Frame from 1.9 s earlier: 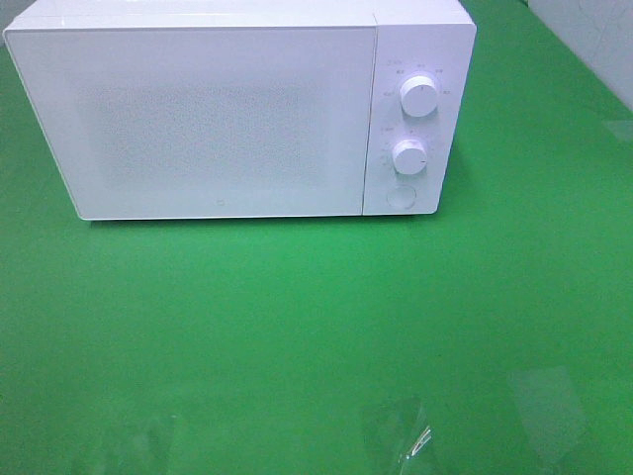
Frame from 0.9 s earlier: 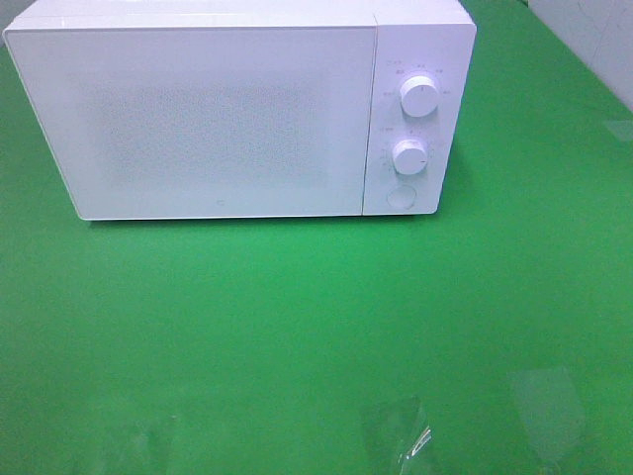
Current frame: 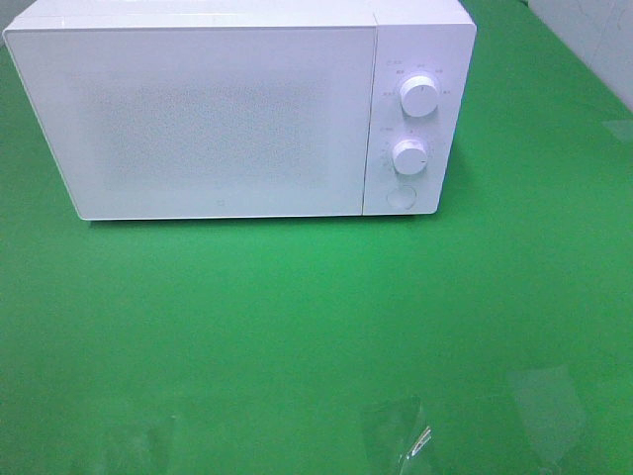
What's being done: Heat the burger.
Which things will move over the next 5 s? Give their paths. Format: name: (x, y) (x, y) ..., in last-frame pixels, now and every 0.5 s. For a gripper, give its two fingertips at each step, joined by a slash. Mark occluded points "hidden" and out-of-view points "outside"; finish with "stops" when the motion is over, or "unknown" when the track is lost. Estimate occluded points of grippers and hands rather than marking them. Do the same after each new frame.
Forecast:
black robot gripper: outside outside outside outside outside (455, 129)/(462, 133) (445, 163)/(450, 169) (435, 197)/(439, 205) (419, 225)/(421, 234) (423, 222)/(424, 231) (410, 199)/(412, 207)

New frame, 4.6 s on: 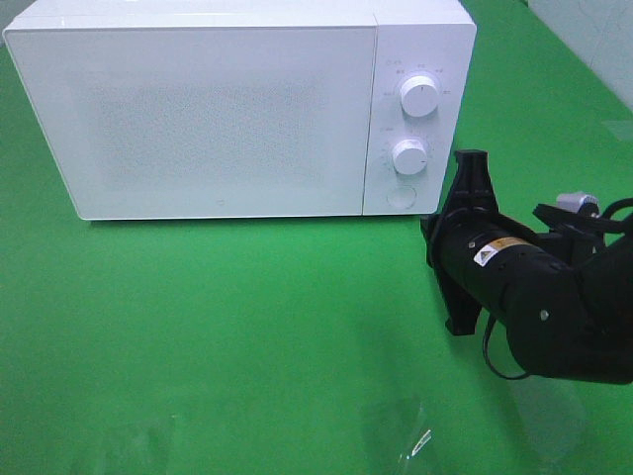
white microwave door: (206, 123) (206, 123) (206, 123) (206, 123) (206, 123) (201, 133) (171, 181) (124, 212) (87, 237) stops
black robot gripper: (424, 220)/(426, 229) (409, 197)/(411, 205) (402, 192)/(404, 200) (400, 195)/(402, 203) (397, 192)/(399, 200) (393, 191)/(395, 199) (393, 191)/(395, 199) (393, 191)/(395, 199) (391, 192)/(393, 200) (381, 200)/(385, 207) (372, 207)/(376, 213)

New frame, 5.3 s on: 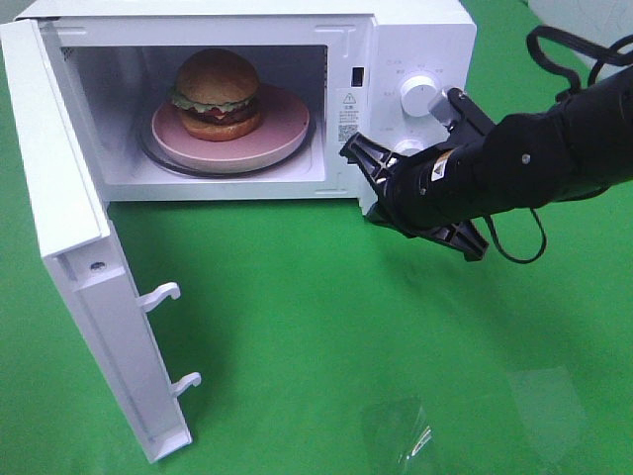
black robot gripper: (367, 211)/(372, 217) (389, 204)/(396, 207) (384, 202)/(389, 208) (376, 193)/(380, 207) (373, 170)/(380, 211) (379, 145)/(392, 217) (355, 125)/(369, 195) (315, 123)/(329, 188) (287, 128)/(300, 190) (271, 131)/(282, 190) (256, 133)/(266, 191)

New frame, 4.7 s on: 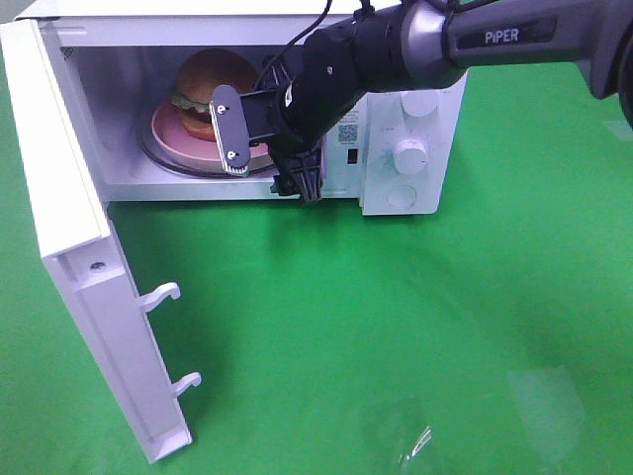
pink plate: (230, 129) (230, 129) (232, 129) (237, 129) (242, 129) (244, 137) (242, 149) (237, 142) (233, 141) (263, 166) (312, 172)
burger with lettuce: (217, 95) (217, 95) (219, 95) (226, 96) (233, 97) (233, 103) (229, 112) (222, 105) (216, 102) (238, 128) (289, 126)
black robot gripper: (263, 131)/(274, 189) (251, 136)/(260, 193) (248, 141)/(254, 193) (250, 148)/(254, 185) (251, 155)/(254, 176) (257, 165)/(259, 179) (265, 175)/(268, 188) (271, 170)/(274, 183) (271, 174)/(274, 187) (288, 211)/(291, 225) (342, 224)/(344, 239)

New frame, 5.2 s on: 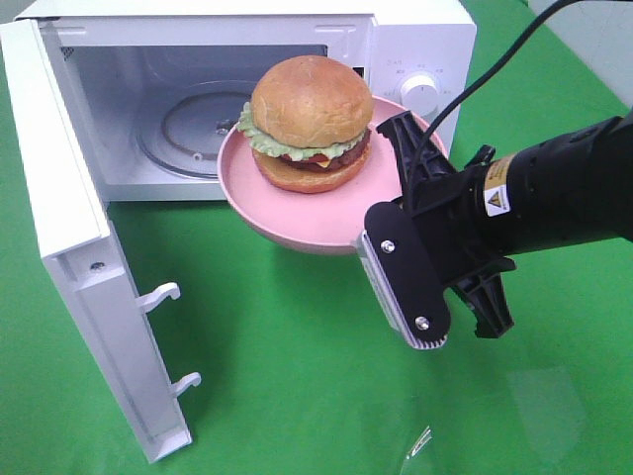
pink plate: (331, 174) (380, 191) (459, 205) (563, 201) (622, 197) hidden hidden hidden (631, 353) (631, 343) (631, 336)
burger with lettuce: (309, 125) (362, 134) (442, 144) (555, 148) hidden hidden hidden hidden hidden hidden (631, 297)
black robot gripper: (364, 230)/(366, 244) (424, 258)/(430, 273) (489, 266)/(497, 285) (576, 255)/(582, 273) outside outside outside outside (601, 343)/(589, 363) (584, 322)/(539, 351) (477, 249)/(514, 310)

